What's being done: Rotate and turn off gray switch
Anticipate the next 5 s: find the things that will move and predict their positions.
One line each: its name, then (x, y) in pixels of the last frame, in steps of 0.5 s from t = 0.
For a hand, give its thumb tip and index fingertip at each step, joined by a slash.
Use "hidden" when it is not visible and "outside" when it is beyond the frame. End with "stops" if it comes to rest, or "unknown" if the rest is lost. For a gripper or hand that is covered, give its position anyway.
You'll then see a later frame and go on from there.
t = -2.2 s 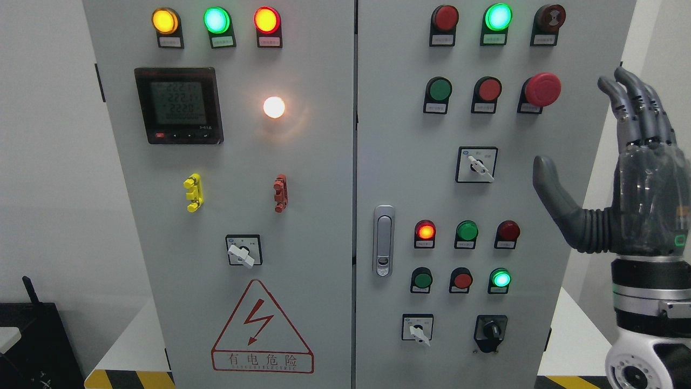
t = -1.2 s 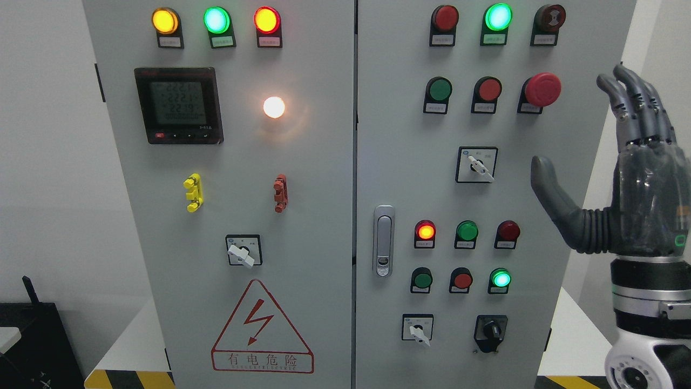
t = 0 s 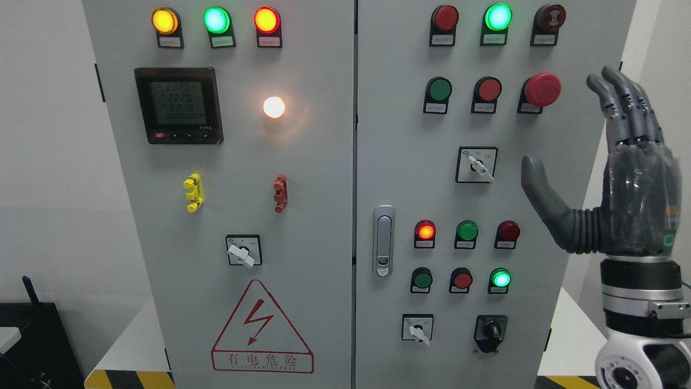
gray five-fingered robot hand: (530, 159)/(589, 78) (515, 169)/(557, 112) (499, 184)/(529, 146) (488, 185)/(517, 166) (479, 181)/(510, 167) (469, 176)/(503, 168) (462, 173)/(497, 167) (464, 171)/(499, 165) (468, 172)/(502, 167) stops

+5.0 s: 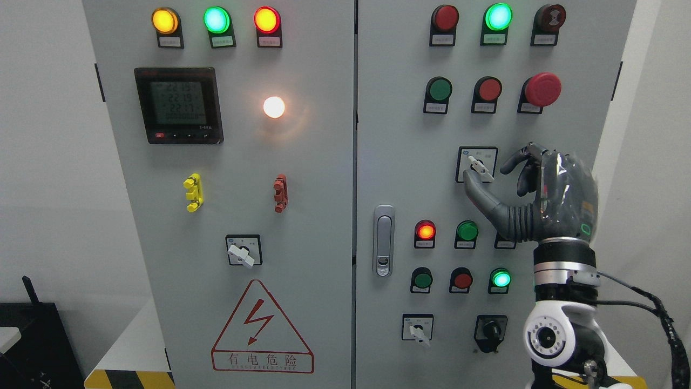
gray five-fingered robot hand: (469, 172)/(502, 171) (463, 171)/(495, 171) (460, 168)/(489, 172) (460, 168)/(488, 172) (460, 167)/(487, 172) (460, 165)/(486, 172) (462, 162)/(486, 172) (463, 160)/(486, 172) (465, 158)/(487, 173) (468, 156)/(488, 174) (472, 156)/(489, 175)

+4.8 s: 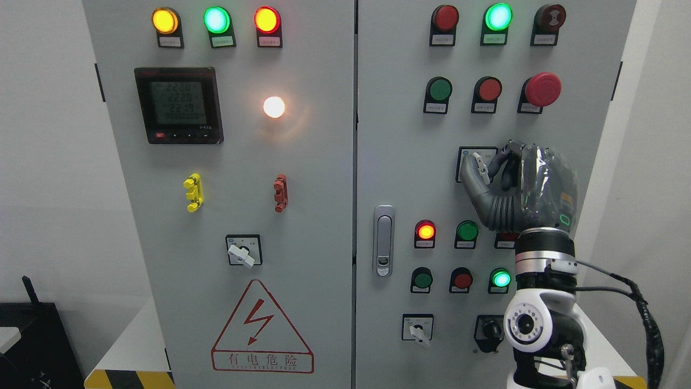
gray five-fingered robot hand: (470, 156)/(489, 174) (472, 156)/(489, 175) (468, 157)/(488, 177) (465, 159)/(489, 177) (465, 158)/(491, 177) (468, 162)/(494, 180) (468, 171)/(494, 187) (471, 190)/(495, 189) (480, 209)/(503, 181) (492, 219)/(530, 161) (498, 223)/(545, 152)

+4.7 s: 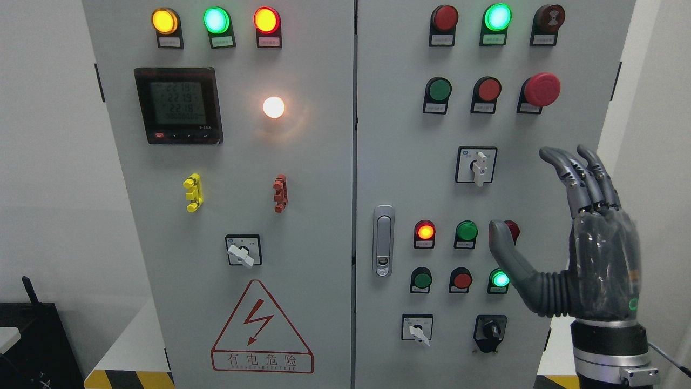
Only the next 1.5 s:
gray five-fingered robot hand: (497, 223)/(542, 152) (498, 223)/(547, 151) (500, 224)/(552, 150) (501, 225)/(557, 148)

